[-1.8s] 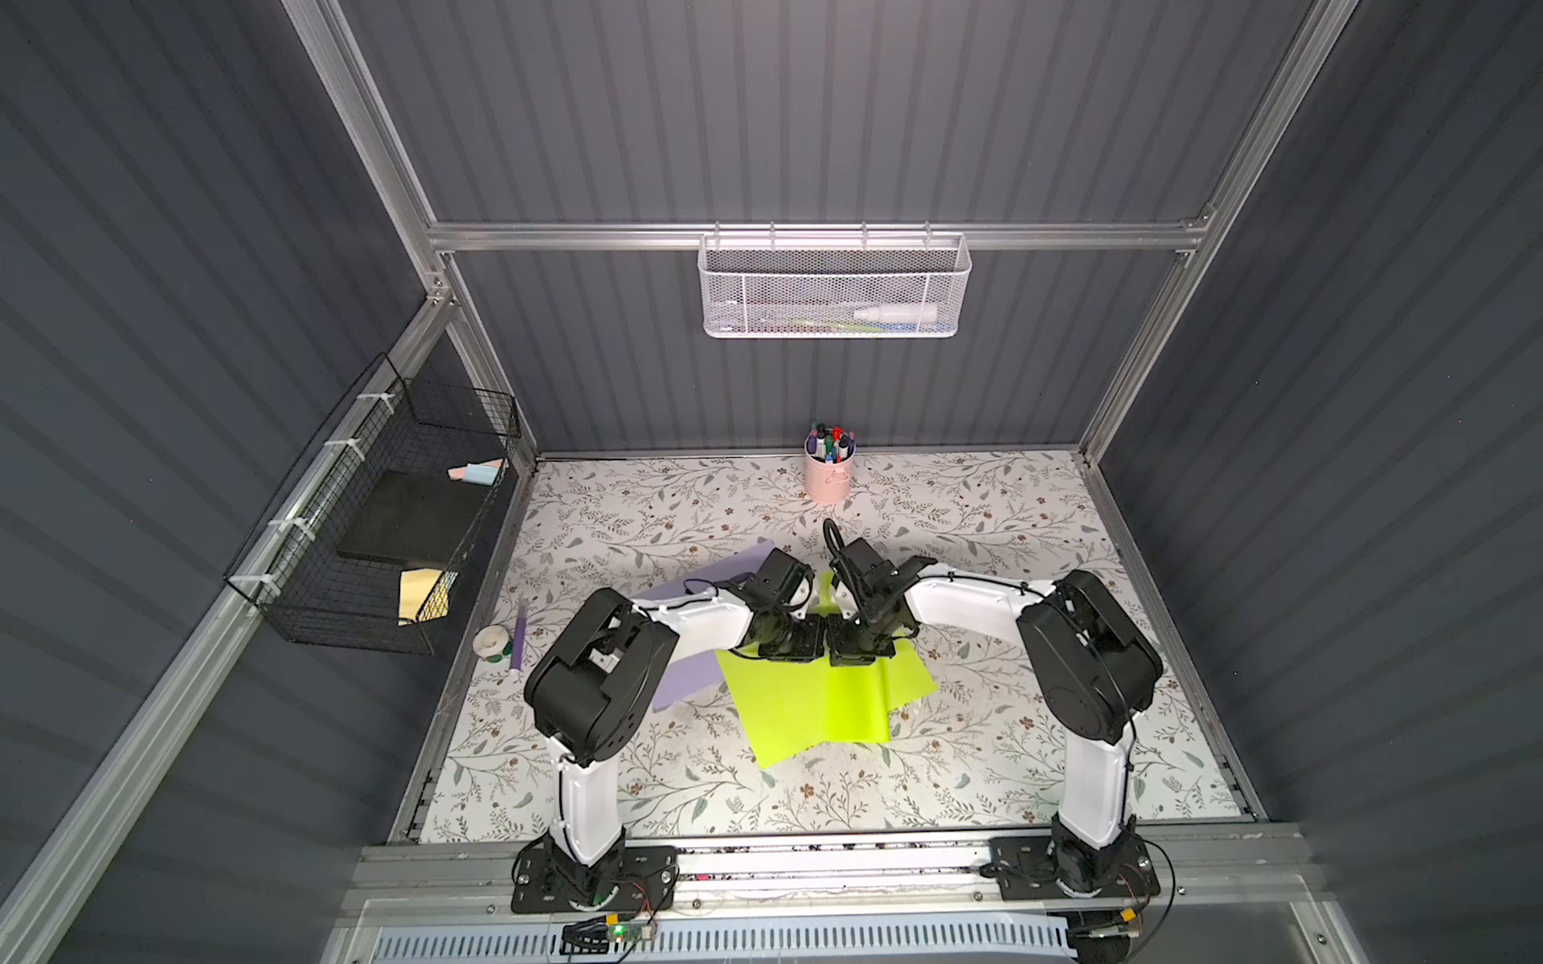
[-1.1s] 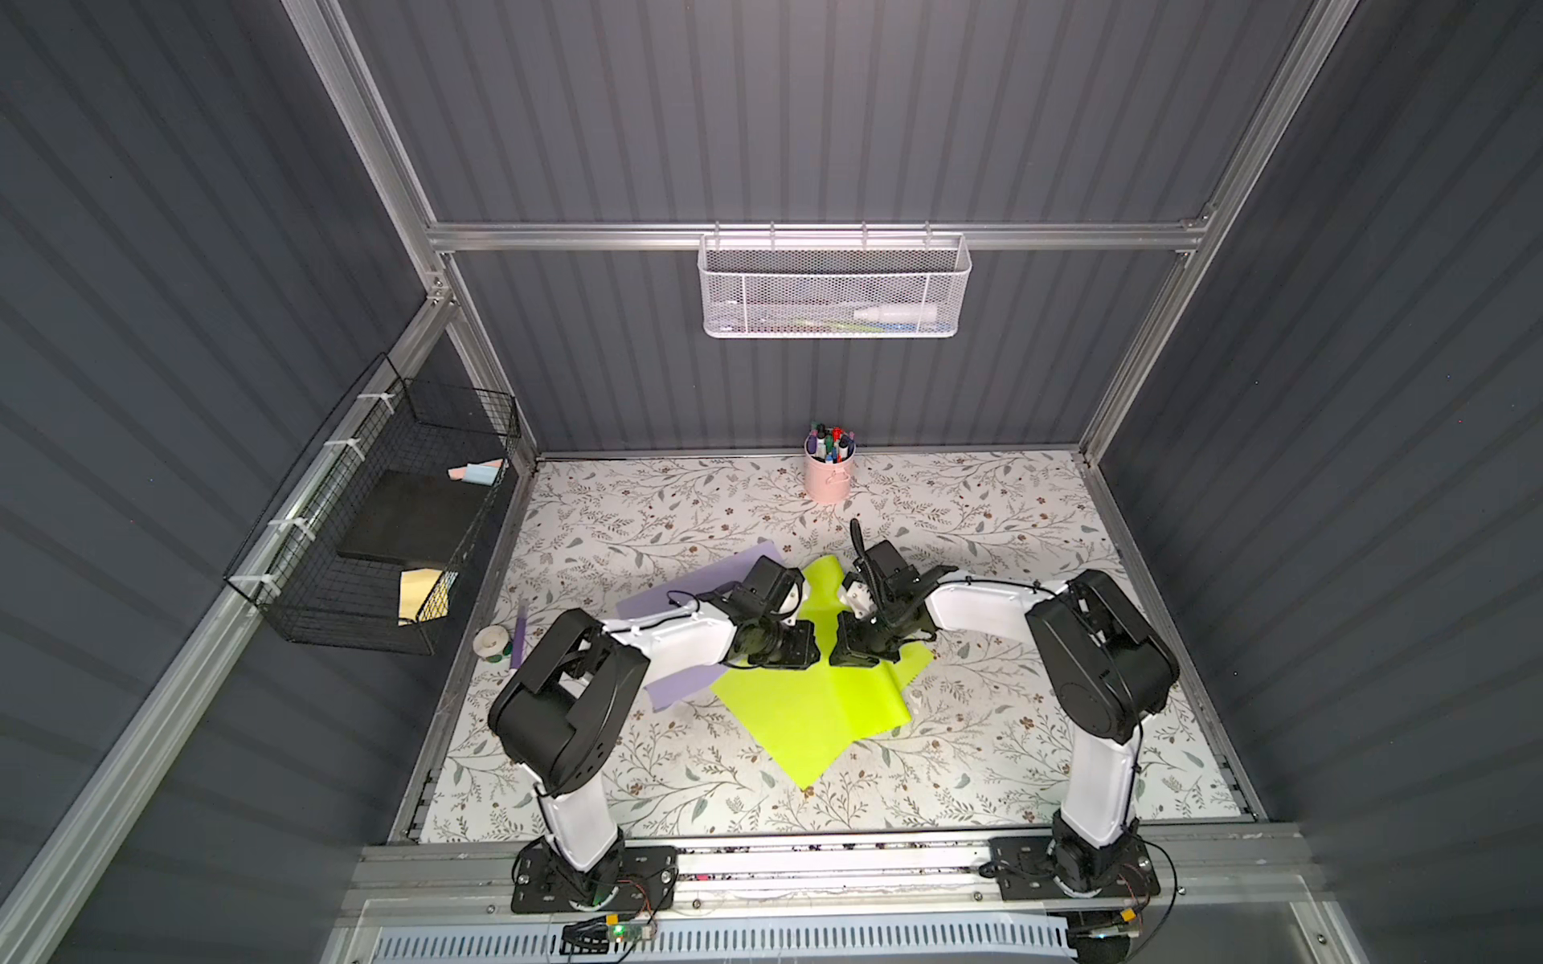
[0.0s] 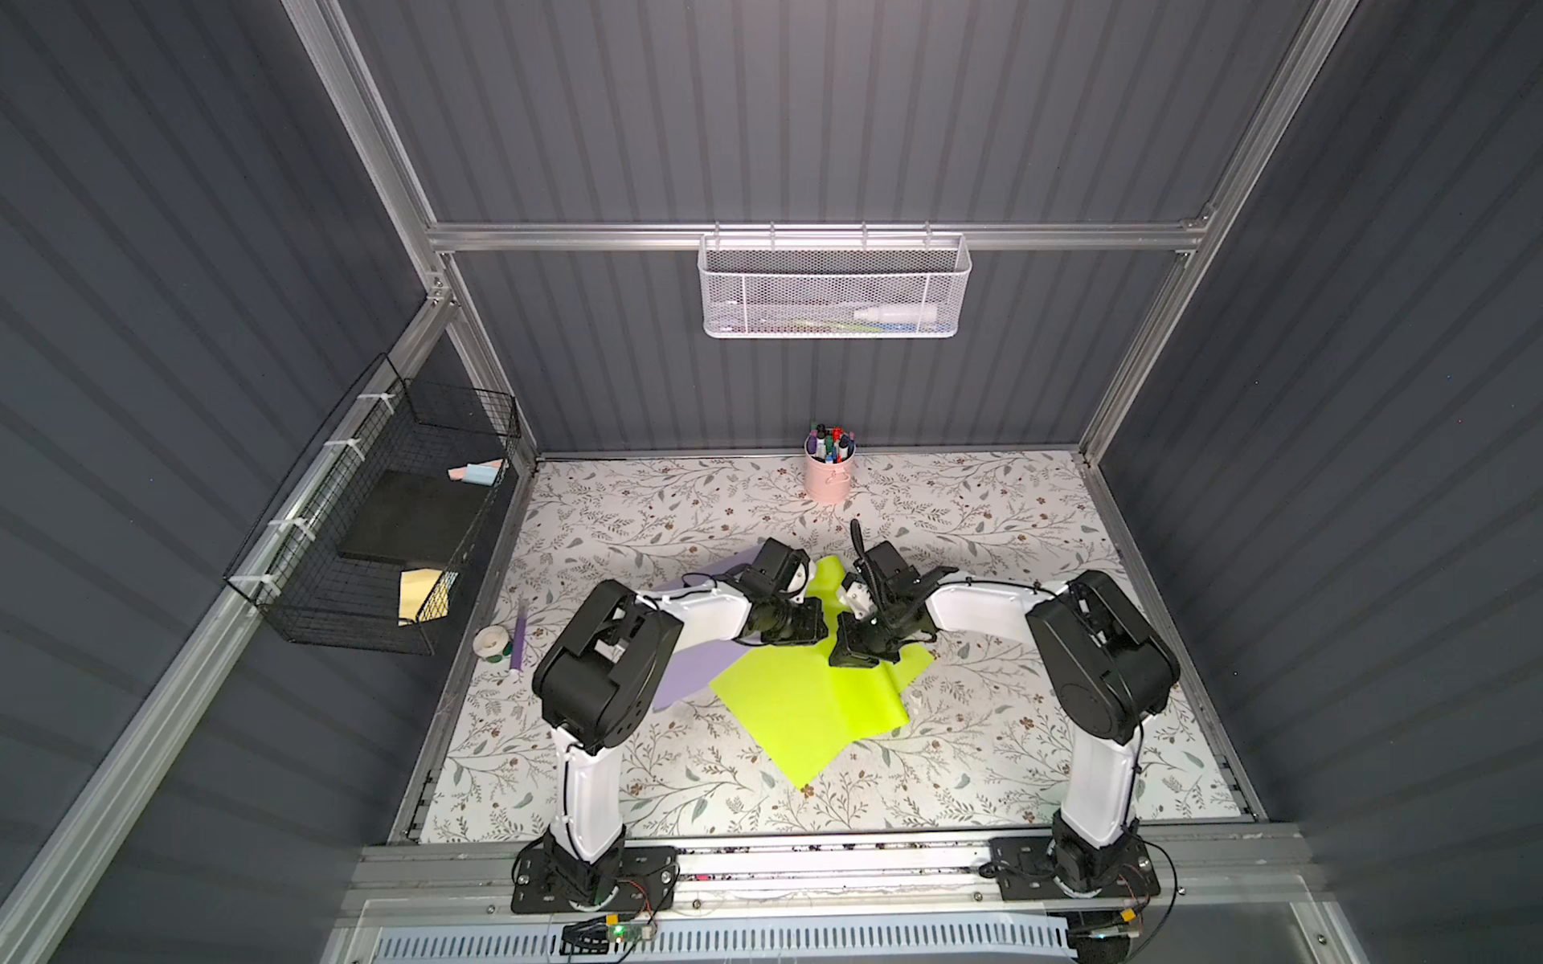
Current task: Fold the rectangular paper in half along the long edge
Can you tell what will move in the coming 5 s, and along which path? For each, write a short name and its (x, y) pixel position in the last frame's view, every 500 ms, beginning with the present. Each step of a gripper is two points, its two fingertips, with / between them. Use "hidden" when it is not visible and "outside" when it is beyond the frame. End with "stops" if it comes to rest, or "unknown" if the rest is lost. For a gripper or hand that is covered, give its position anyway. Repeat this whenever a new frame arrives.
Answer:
folded lime green paper: (861, 648) (857, 648) (856, 648) (855, 648) (852, 648) (850, 648) (848, 648) (845, 646) (839, 648) (830, 646) (823, 646)
right gripper: (829, 660)/(834, 665) (864, 622)/(869, 627) (869, 615)/(873, 619) (858, 623)/(861, 628) (858, 628)/(861, 633) (861, 633)/(863, 638) (858, 635)/(861, 640) (857, 629)/(860, 634) (850, 631)/(855, 636) stops

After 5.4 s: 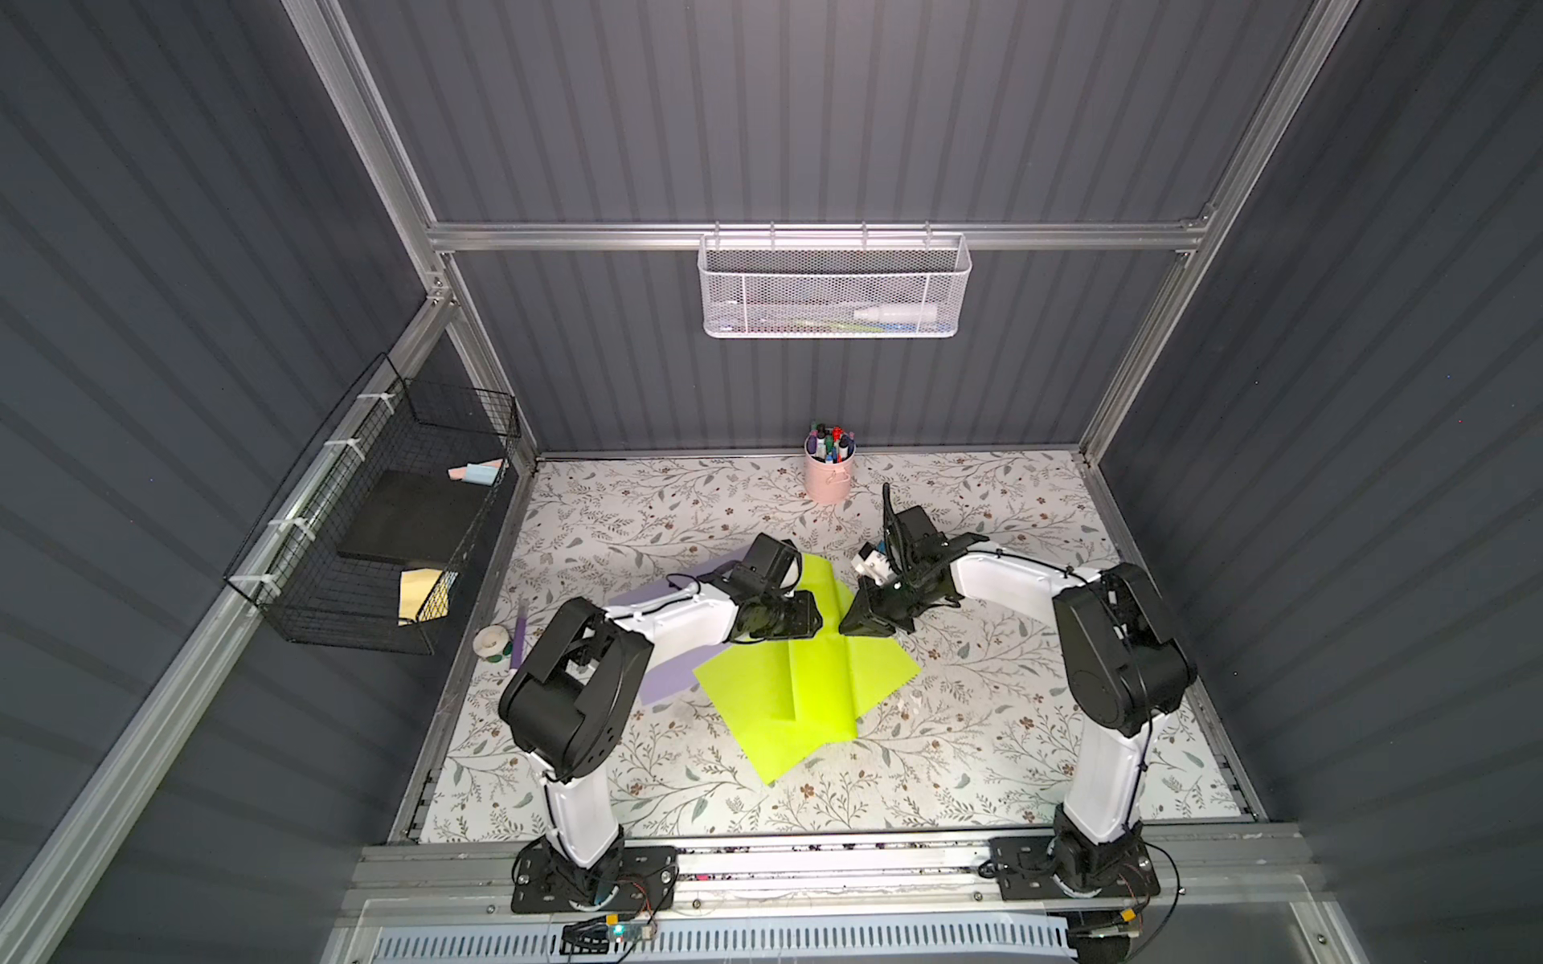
left gripper: (822, 627)/(817, 610) (822, 631)/(817, 613) (825, 634)/(820, 616) (828, 632)/(825, 614) (809, 626)/(807, 608) (793, 616)/(790, 599) (795, 617)/(791, 600) (798, 627)/(795, 611) stops
right gripper: (839, 629)/(841, 634) (821, 635)/(823, 640) (823, 645)/(825, 650) (826, 647)/(828, 652) (827, 647)/(829, 652) (828, 647)/(831, 652) (831, 641)/(833, 646) (832, 639)/(834, 643) (836, 629)/(839, 633) (843, 613)/(846, 618) (833, 596)/(835, 601)

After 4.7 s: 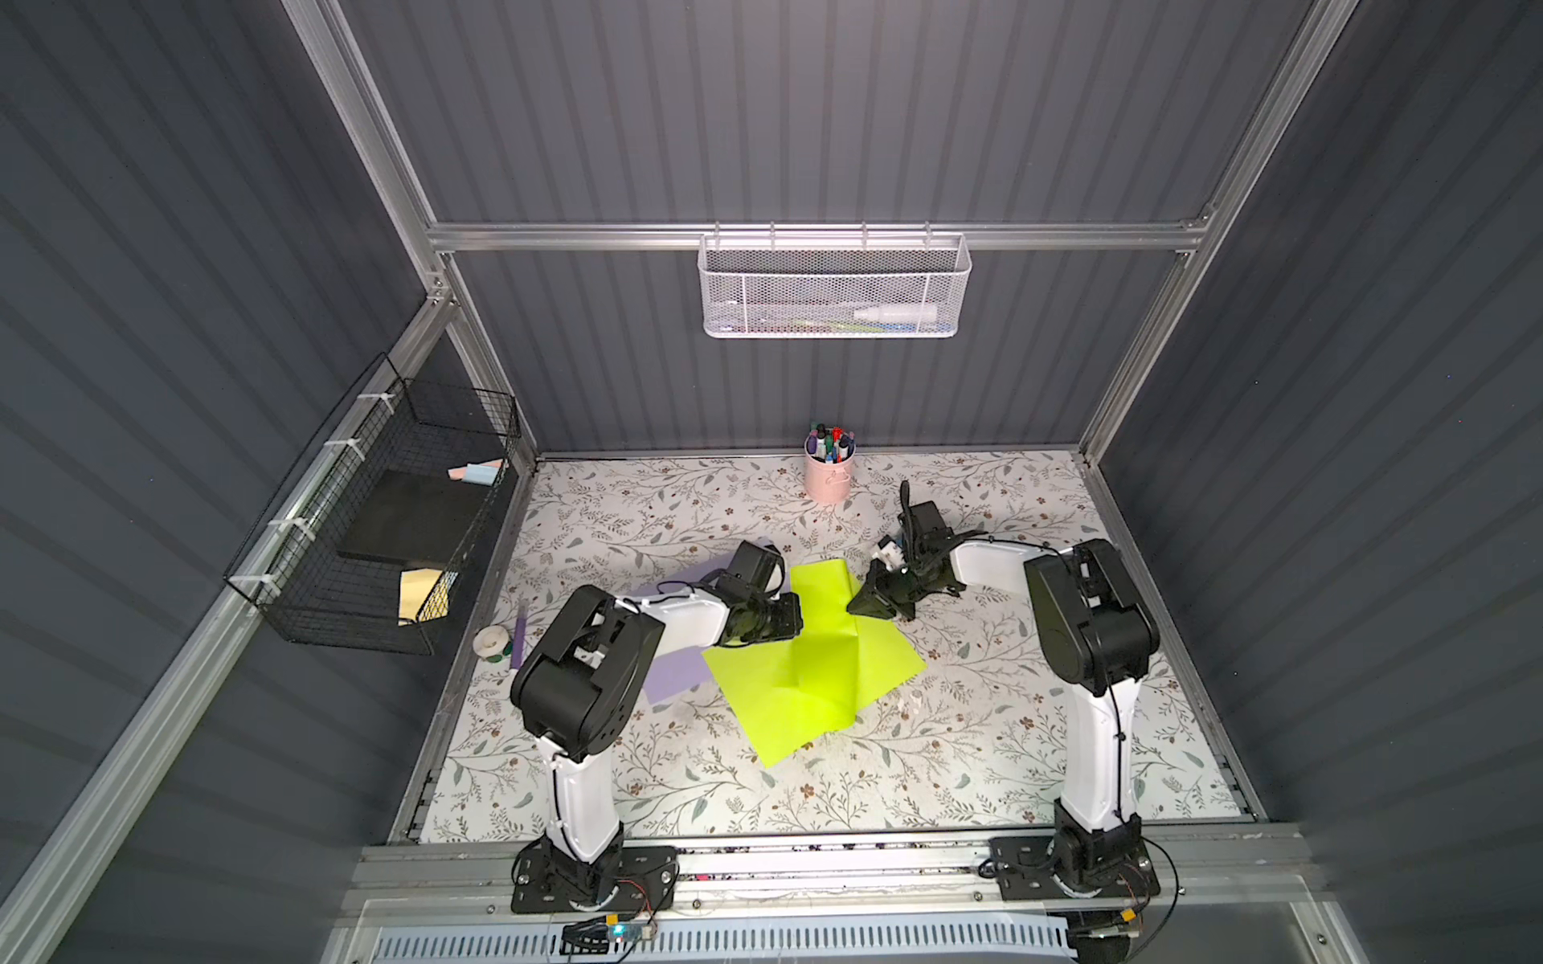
right gripper: (846, 607)/(849, 612) (824, 589)/(827, 594) (860, 591)/(863, 596) (826, 568)/(828, 573) (871, 573)/(873, 578) (850, 586)/(864, 600) (844, 611)/(862, 629) (833, 612)/(856, 626) (831, 600)/(855, 617) (839, 587)/(851, 598) (837, 583)/(841, 588)

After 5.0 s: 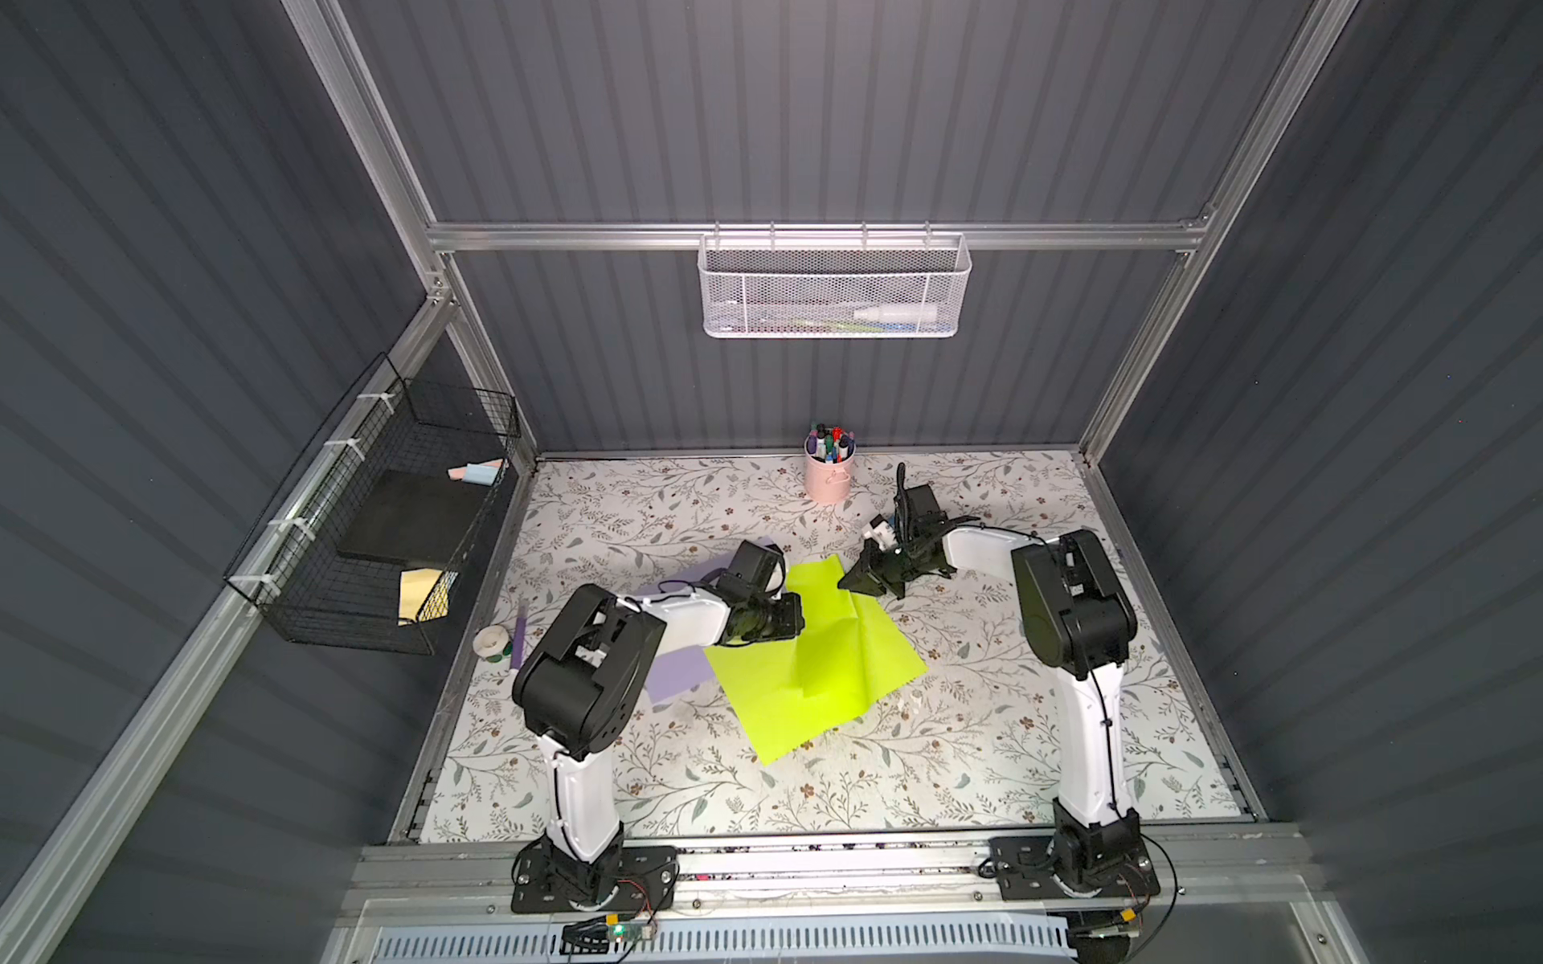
right gripper: (837, 583)/(841, 588) (827, 564)/(844, 576) (827, 566)/(832, 571) (831, 550)/(834, 555) (814, 553)/(819, 558) (819, 575)/(823, 580) (830, 601)/(834, 605) (842, 626)/(844, 631) (861, 641)/(864, 646) (839, 646)/(842, 651) (899, 665)/(902, 670)

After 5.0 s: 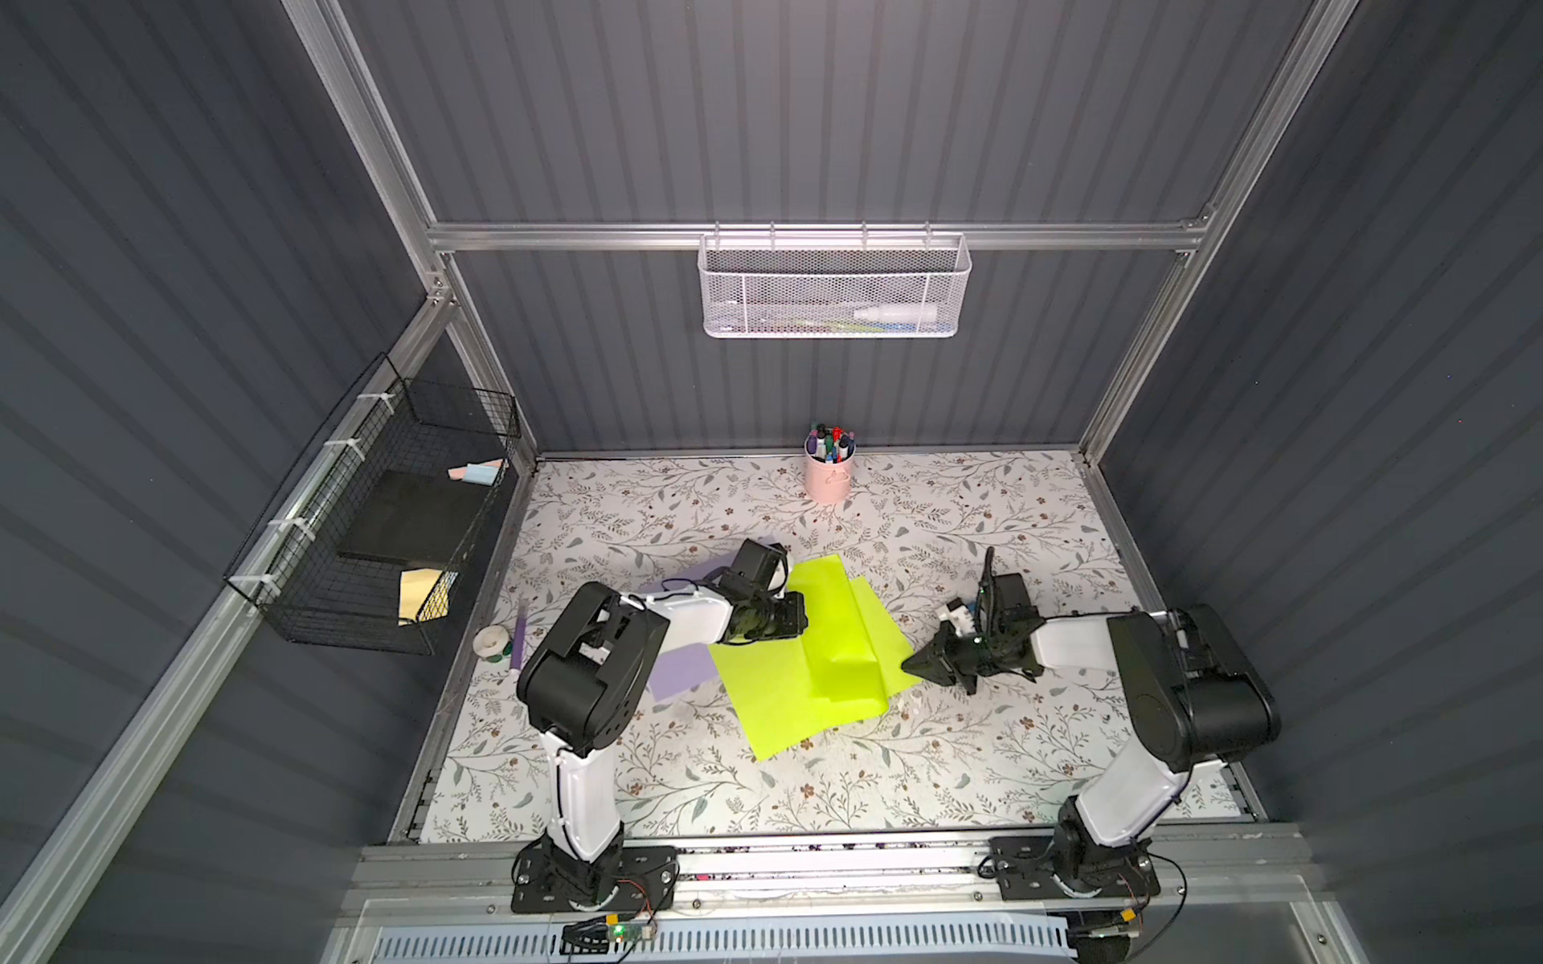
right gripper: (899, 665)/(902, 670) (853, 643)/(856, 648) (878, 686)/(880, 690) (872, 666)/(875, 671) (858, 631)/(863, 636) (867, 648)/(869, 653) (892, 666)/(894, 670) (867, 659)/(870, 664) (899, 663)/(904, 668) (863, 682)/(868, 687) (911, 699)/(916, 704)

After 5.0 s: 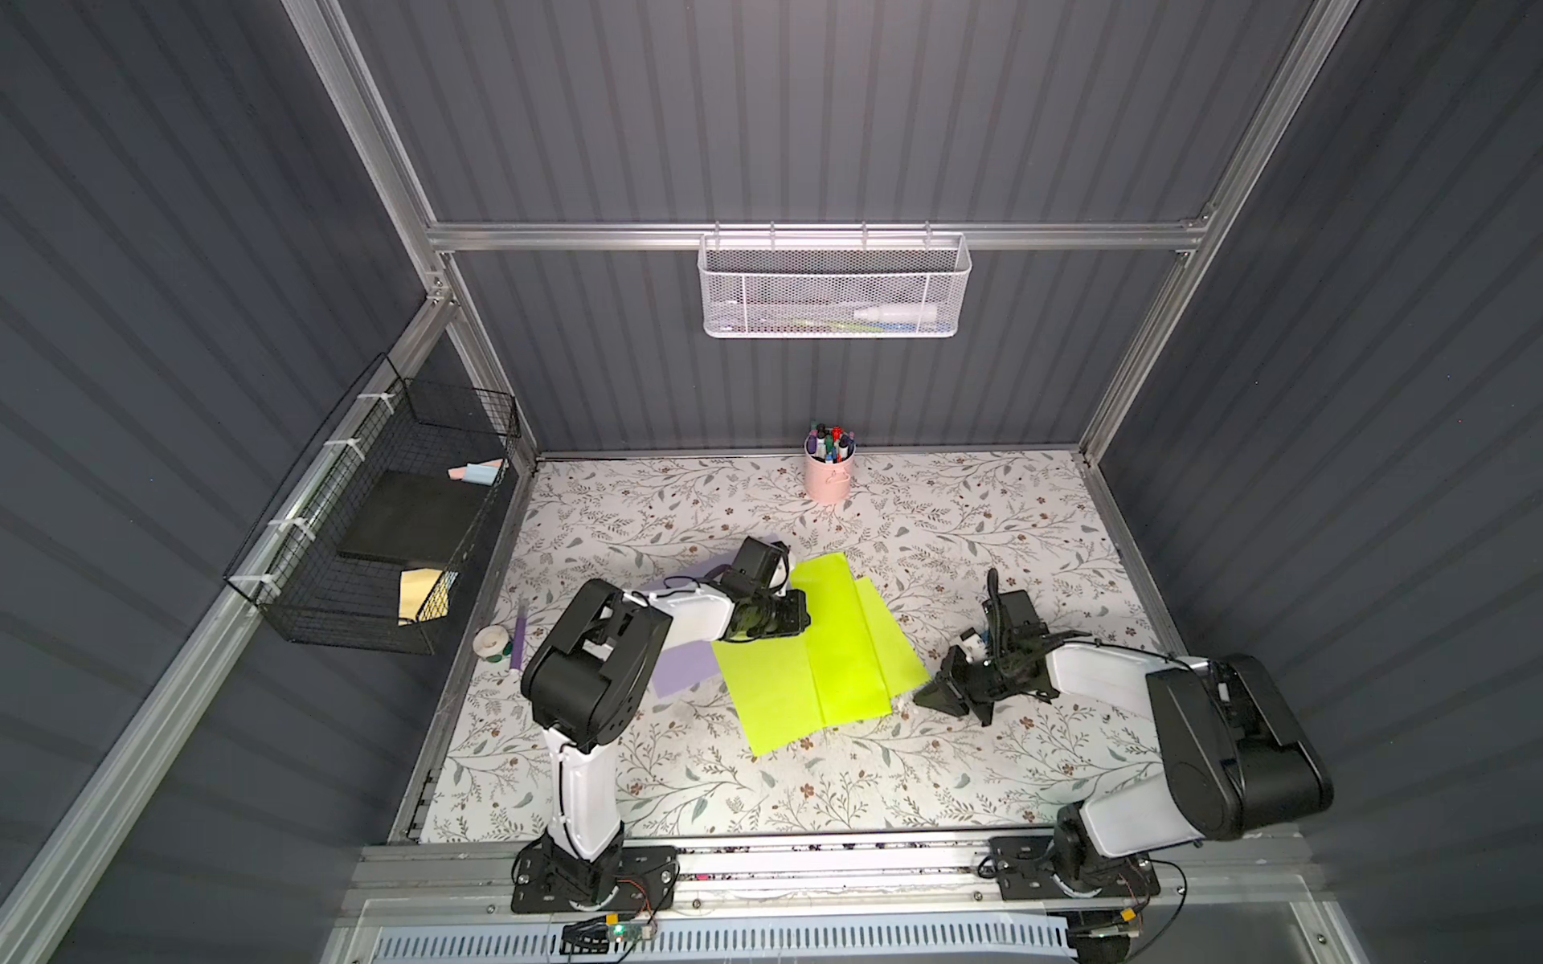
folded lime green paper: (841, 639) (841, 636) (841, 636) (842, 636) (844, 636) (843, 636) (838, 635) (876, 612) (974, 552) (993, 607) (1015, 593)
left gripper: (808, 627)/(805, 610) (810, 624)/(808, 607) (813, 624)/(808, 607) (813, 624)/(808, 607) (813, 624)/(808, 607) (813, 624)/(808, 607) (819, 622)/(813, 606) (823, 594)/(817, 578) (808, 530)/(805, 511) (805, 562)/(803, 545) (803, 574)/(801, 557)
right gripper: (911, 699)/(916, 704) (865, 687)/(868, 692) (897, 696)/(899, 701) (891, 647)/(906, 664) (863, 602)/(882, 619) (849, 605)/(872, 621) (839, 614)/(859, 623) (883, 595)/(888, 600) (986, 540)/(991, 545) (1005, 605)/(1020, 622) (1029, 586)/(1046, 607)

